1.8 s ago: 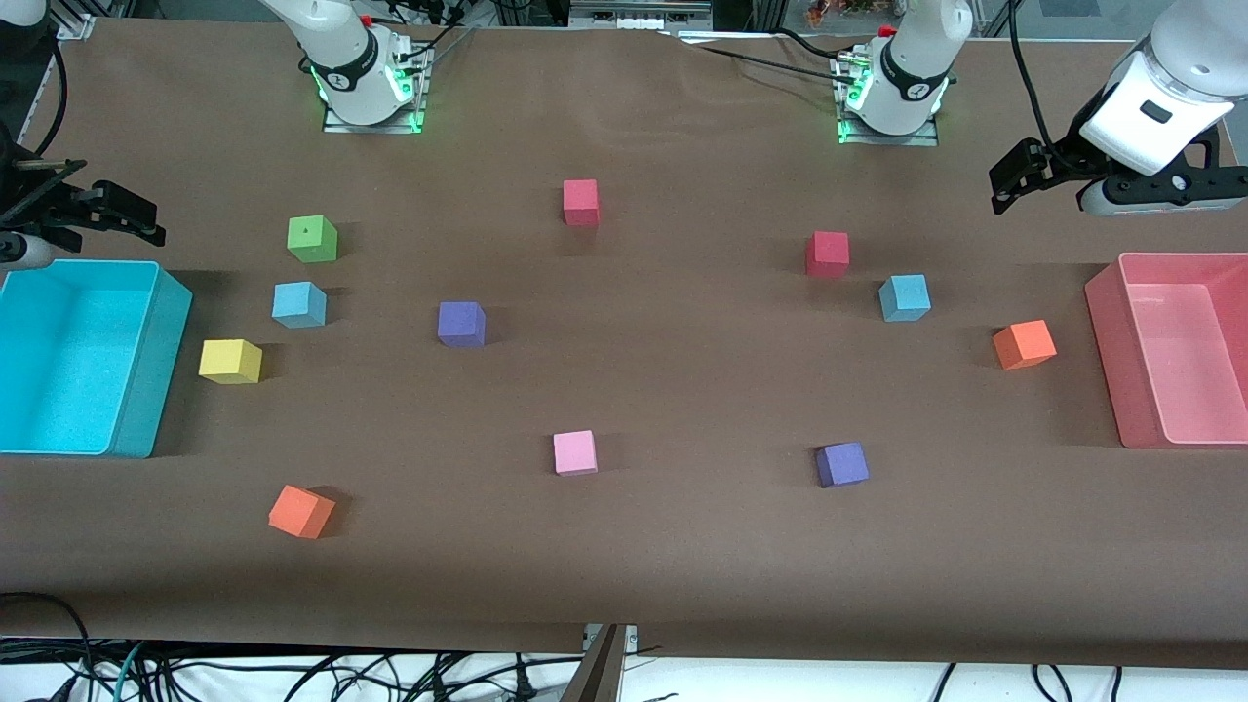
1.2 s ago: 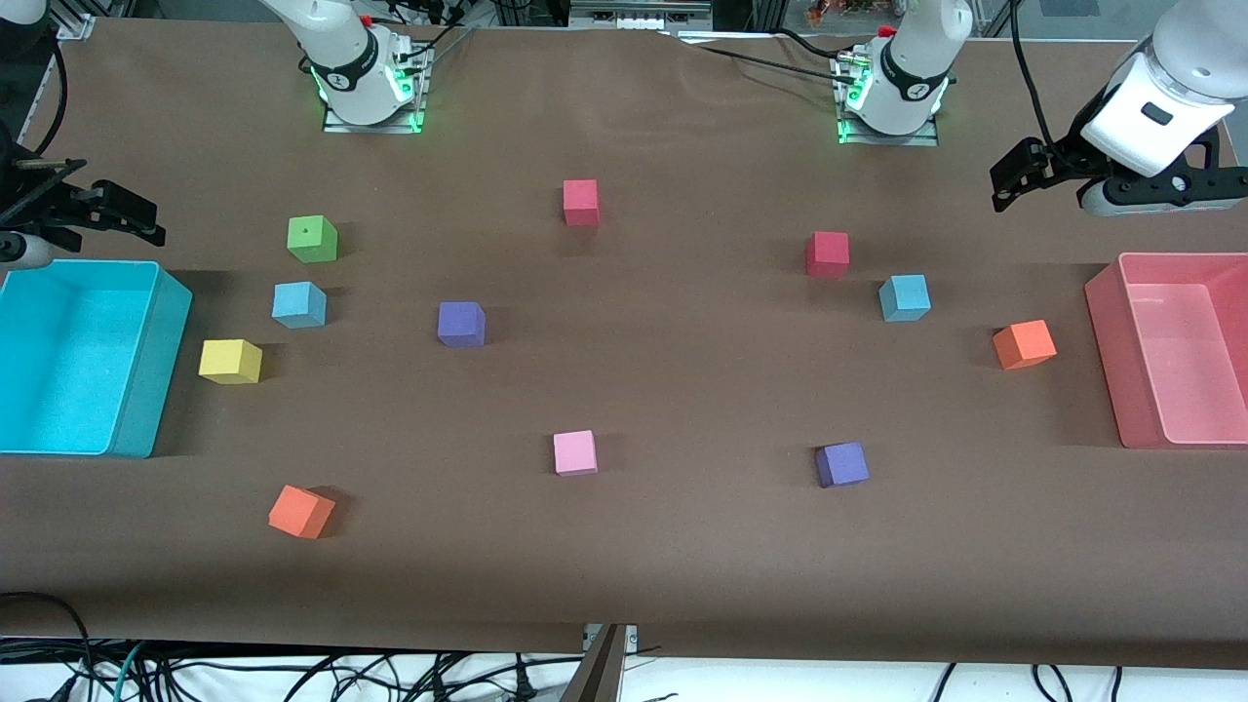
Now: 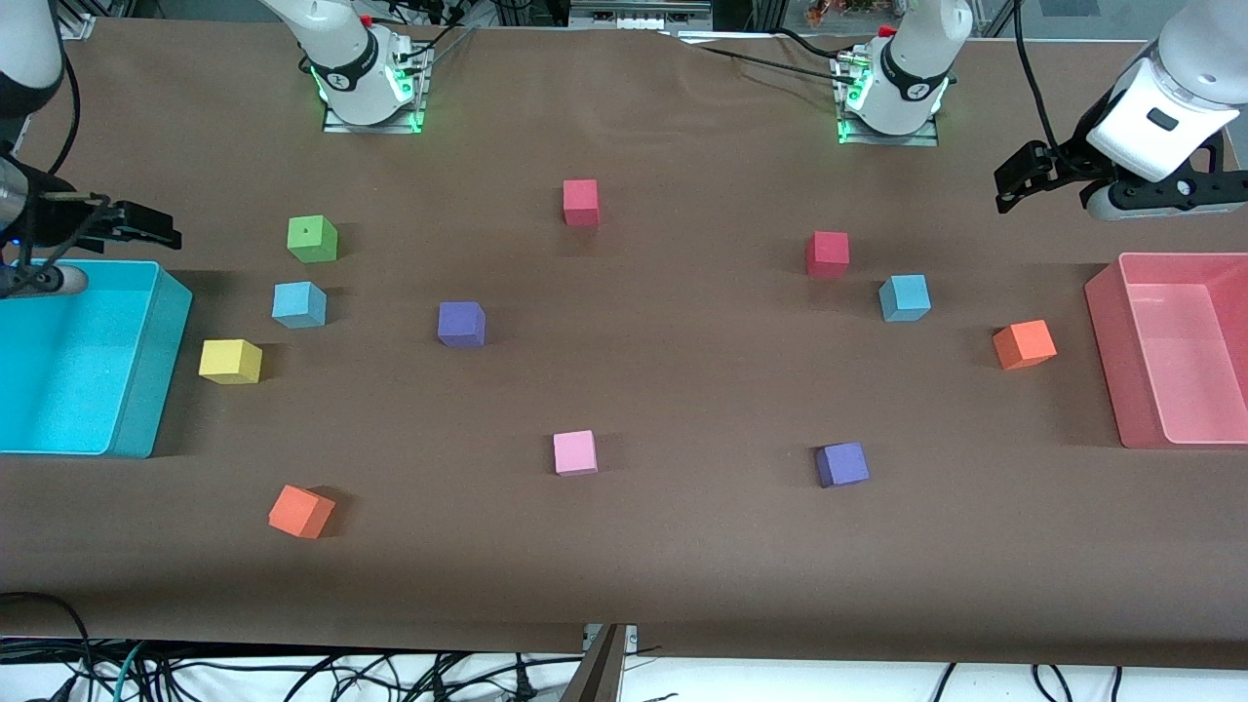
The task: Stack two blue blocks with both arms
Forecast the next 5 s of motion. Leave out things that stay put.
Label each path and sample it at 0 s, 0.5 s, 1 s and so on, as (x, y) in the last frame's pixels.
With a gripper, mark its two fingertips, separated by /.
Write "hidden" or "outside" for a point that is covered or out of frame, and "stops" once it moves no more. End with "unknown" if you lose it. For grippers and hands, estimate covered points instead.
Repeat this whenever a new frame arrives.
light blue block: (298, 304) (298, 304) (298, 304) (298, 304) (304, 316) (392, 314) (506, 314) (584, 333) stops
robot's left gripper: (1002, 205)/(1079, 200) (1002, 208)/(1078, 203) (999, 211)/(1075, 205) (999, 211)/(1075, 205) (999, 211)/(1075, 205) (1000, 211)/(1075, 205) (1000, 211)/(1076, 206) (1000, 213)/(1075, 207) (1001, 226)/(1074, 219) (990, 252)/(1057, 243) (976, 276)/(1040, 268)
robot's right gripper: (106, 246)/(177, 242) (169, 278)/(230, 275) (247, 301)/(298, 298) (266, 313)/(314, 309) (278, 315)/(309, 313) (338, 318)/(373, 319) (500, 315)/(531, 321) (566, 333)/(594, 338) (571, 338)/(600, 340) (564, 345)/(617, 344) (496, 321)/(554, 309)

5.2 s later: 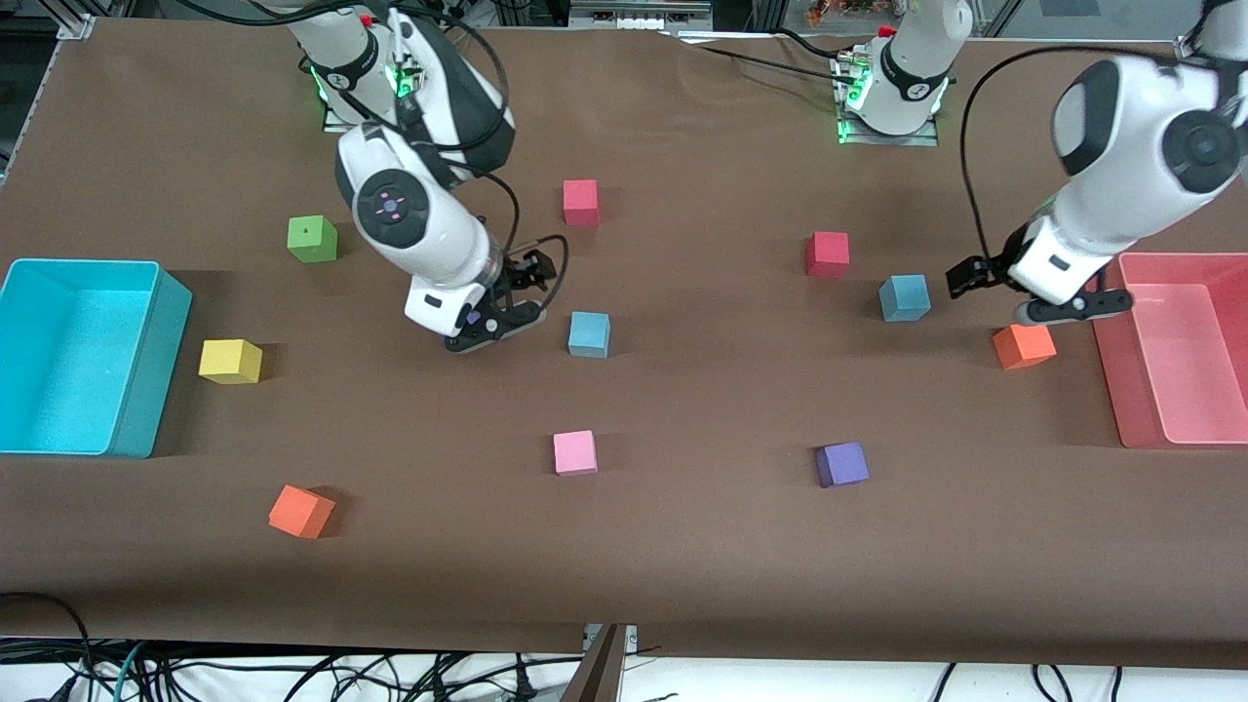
light blue block: (905, 296) (905, 296) (905, 296) (905, 297) (912, 306) (769, 293) hidden hidden hidden hidden hidden
robot's left gripper: (953, 292)/(1013, 284) (910, 304)/(961, 299) (893, 309)/(941, 305) (887, 309)/(923, 306) (900, 318)/(931, 317) (772, 305)/(805, 302) (643, 303)/(674, 300) (592, 325)/(623, 322) (569, 327)/(599, 324) stops
robot's right gripper: (486, 309)/(541, 288) (517, 320)/(559, 287) (538, 328)/(566, 286) stops

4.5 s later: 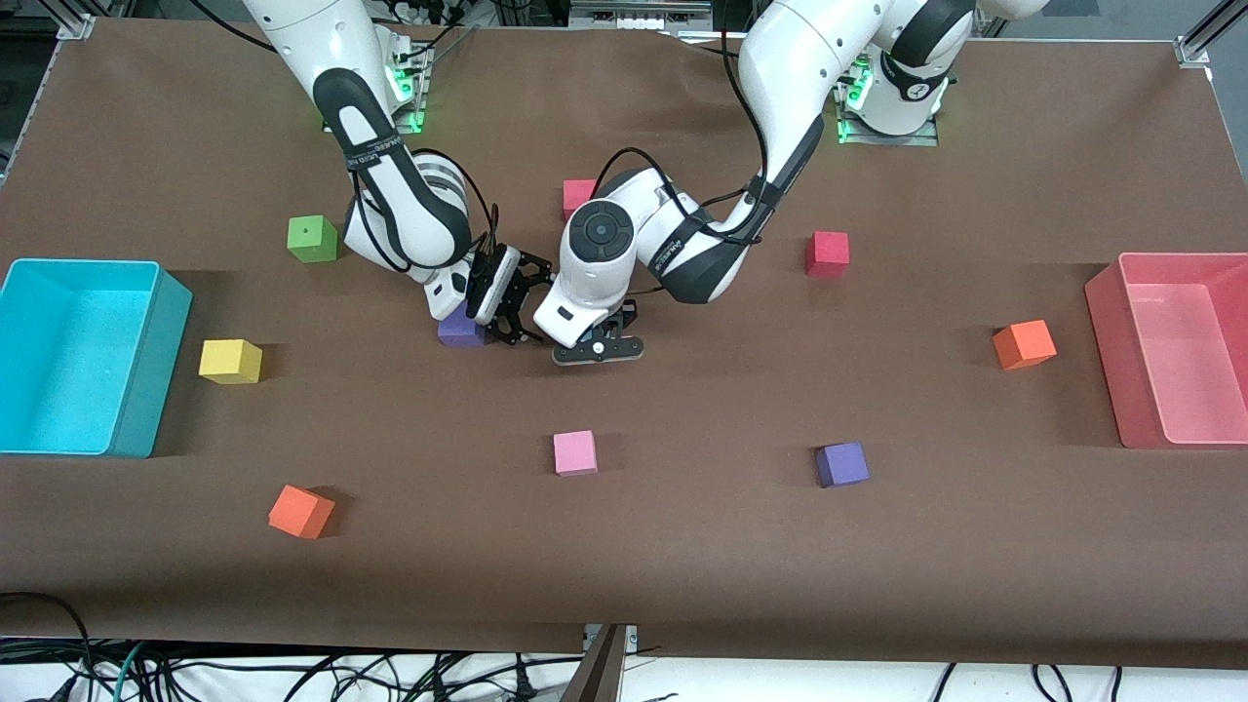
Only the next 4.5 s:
robot's left gripper: (569, 330)/(599, 328) (564, 330)/(608, 326) (560, 333)/(615, 326) (728, 344)/(789, 328) (957, 265)/(1028, 250) (1006, 229)/(1079, 214) (1009, 224)/(1083, 209) (1054, 205)/(1129, 195) stops
robot's right gripper: (542, 337)/(563, 292) (542, 337)/(563, 292) (542, 337)/(563, 292) (542, 338)/(563, 293) (539, 341)/(559, 294) (502, 328)/(513, 276) (406, 299)/(416, 242) (296, 283)/(333, 232) (207, 274)/(274, 254) (115, 263)/(186, 255)

